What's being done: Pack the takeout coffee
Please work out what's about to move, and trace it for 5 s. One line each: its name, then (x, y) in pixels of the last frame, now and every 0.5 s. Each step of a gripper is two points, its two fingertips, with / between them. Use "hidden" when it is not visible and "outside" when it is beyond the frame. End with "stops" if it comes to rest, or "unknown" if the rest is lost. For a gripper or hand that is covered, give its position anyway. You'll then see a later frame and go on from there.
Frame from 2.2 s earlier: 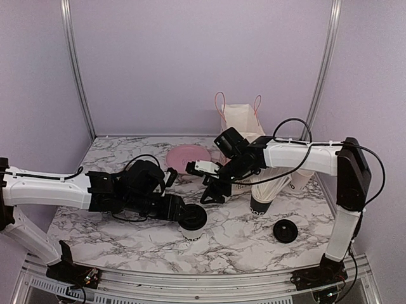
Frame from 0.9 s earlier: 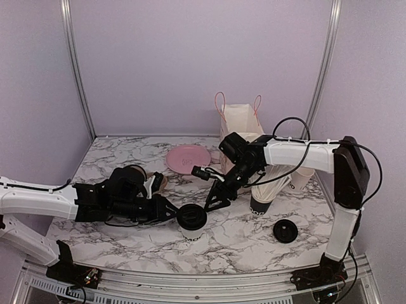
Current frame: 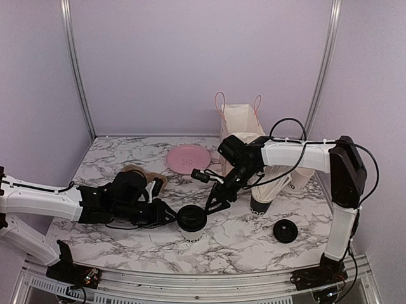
robot's left gripper: (173, 220)/(178, 218) (175, 220)/(179, 219) (169, 207)/(178, 206) (163, 216)/(177, 215) (170, 228)/(183, 226) (173, 231)/(186, 230) (178, 234)/(187, 232) (172, 226)/(185, 225) (171, 189)/(193, 199) (180, 201)/(197, 223) (184, 205)/(197, 221)
robot's right gripper: (206, 213)/(208, 207) (205, 215)/(208, 209) (204, 211)/(206, 202) (202, 204)/(204, 193) (195, 207)/(197, 198) (194, 210)/(196, 203) (194, 211)/(195, 204) (196, 209)/(197, 202) (213, 179)/(212, 164) (242, 151)/(248, 132) (242, 153)/(246, 134)

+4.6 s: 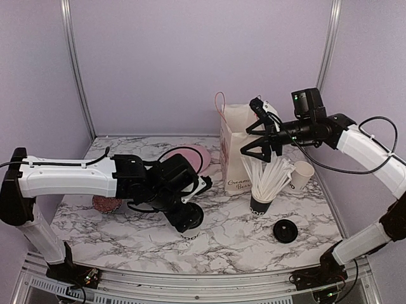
white paper cup: (190, 224) (190, 224) (168, 209) (129, 187) (94, 172) (89, 179) (85, 186) stops
black plastic lid: (189, 215) (190, 215) (167, 199) (127, 177) (91, 162) (86, 170) (81, 178) stops
white paper cup: (300, 176) (300, 176) (300, 176) (300, 176) (300, 176) (300, 176) (300, 176) (300, 176) (300, 176) (301, 175) (303, 125)
robot's left gripper: (181, 203)/(197, 223) (183, 204)/(197, 220) (157, 183)/(172, 196) (120, 166)/(138, 175) (70, 158)/(87, 159) (73, 171)/(90, 171) (69, 170)/(91, 169) (105, 135)/(125, 141) (125, 140)/(142, 147) (128, 141)/(145, 148) (121, 137)/(146, 146)
robot's right gripper: (241, 151)/(247, 132) (242, 153)/(246, 134) (243, 155)/(247, 136) (242, 159)/(245, 140) (242, 161)/(244, 143) (243, 162)/(244, 143) (245, 157)/(249, 137) (305, 140)/(319, 134) (302, 174)/(308, 167) (298, 177)/(298, 177) (309, 128)/(309, 128)

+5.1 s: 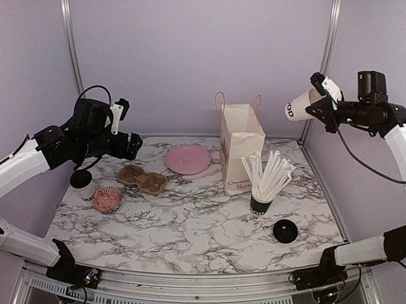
white paper cup: (303, 106) (199, 181) (205, 217) (206, 227) stops
black plastic lid: (285, 231) (285, 231) (285, 231) (285, 231) (285, 231) (285, 231) (285, 231) (285, 231) (275, 224) (244, 202) (204, 156)
robot's left gripper: (115, 135)/(142, 143) (104, 131)/(132, 137) (103, 134)/(130, 140) (107, 139)/(134, 145) (113, 141)/(139, 149) (124, 136)/(147, 144) (126, 137)/(148, 145) (127, 138)/(149, 147) (126, 136)/(148, 145) (150, 139)/(167, 155) (174, 129)/(192, 153)
robot's right gripper: (305, 110)/(305, 110) (211, 184)/(211, 184) (211, 220)/(211, 220) (211, 234)/(210, 233) (215, 238)/(209, 227) (259, 235)/(257, 224) (283, 244)/(282, 233) (284, 246)/(283, 238) (283, 244)/(282, 241) (251, 221)/(250, 219) (211, 170)/(210, 168)

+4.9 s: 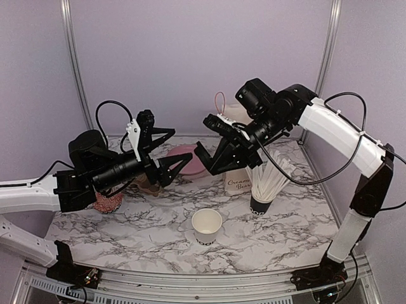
black plastic lid: (204, 157) (205, 151) (206, 151) (207, 149) (207, 151) (211, 172) (203, 199) (203, 210) (203, 214) (206, 214) (207, 215)
robot's left gripper: (174, 132)/(191, 155) (185, 138)/(202, 164) (200, 149)/(215, 176) (202, 146)/(218, 170) (201, 146)/(216, 167) (203, 167)/(214, 187) (191, 204)/(200, 221) (193, 204)/(203, 221) (193, 209)/(202, 226) (196, 209)/(205, 225) (197, 208)/(206, 225)
robot's right gripper: (212, 172)/(211, 170) (212, 167)/(211, 166) (212, 166)/(210, 165) (214, 165)/(212, 163) (219, 167)/(212, 159) (245, 187)/(243, 172) (238, 190)/(242, 170) (236, 195)/(239, 177) stops

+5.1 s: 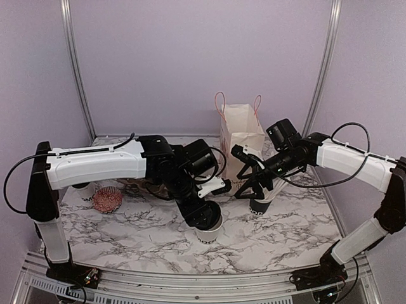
robot's left gripper: (197, 209)/(207, 226) (198, 207)/(210, 227) (181, 190)/(196, 208) (175, 194)/(192, 201) (189, 200)/(204, 204) (191, 210)/(202, 213) (194, 212)/(204, 215) (194, 212)/(204, 215) (194, 213)/(204, 216) (182, 201)/(197, 206) (179, 199)/(190, 201)
robot's right gripper: (236, 196)/(238, 178) (236, 197)/(239, 179) (234, 196)/(232, 174) (223, 212)/(222, 195) (222, 219)/(223, 204) (221, 221)/(222, 208) (221, 224)/(222, 212) (220, 215)/(221, 210) (217, 215)/(220, 210) (215, 212)/(217, 205) (214, 216)/(215, 203)

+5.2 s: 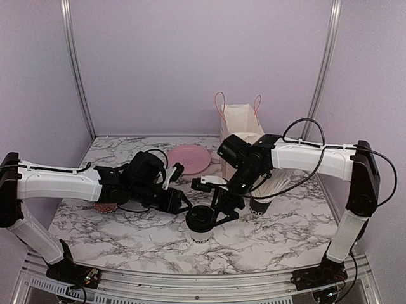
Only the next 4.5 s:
white paper cup: (200, 227) (200, 227) (198, 225) (199, 223) (192, 216) (196, 217) (200, 220) (201, 225) (203, 223) (203, 189)
black plastic lid: (200, 219) (200, 218) (199, 216) (199, 213) (203, 212) (210, 215) (216, 219) (217, 224) (219, 222) (216, 182)
robot's left gripper: (181, 205)/(191, 207) (182, 209)/(190, 211) (183, 209)/(189, 209) (186, 208)/(191, 208) (182, 196)/(191, 197) (172, 199)/(187, 208) (185, 197)/(194, 218) (190, 219)/(194, 238) (192, 222)/(195, 238) (196, 190)/(202, 208)
robot's right gripper: (213, 224)/(213, 208) (212, 225)/(214, 210) (209, 223)/(213, 209) (210, 225)/(213, 210) (215, 219)/(217, 201) (212, 208)/(212, 187) (227, 162)/(232, 139) (233, 165)/(235, 144) (235, 167)/(237, 146) (226, 170)/(226, 150)

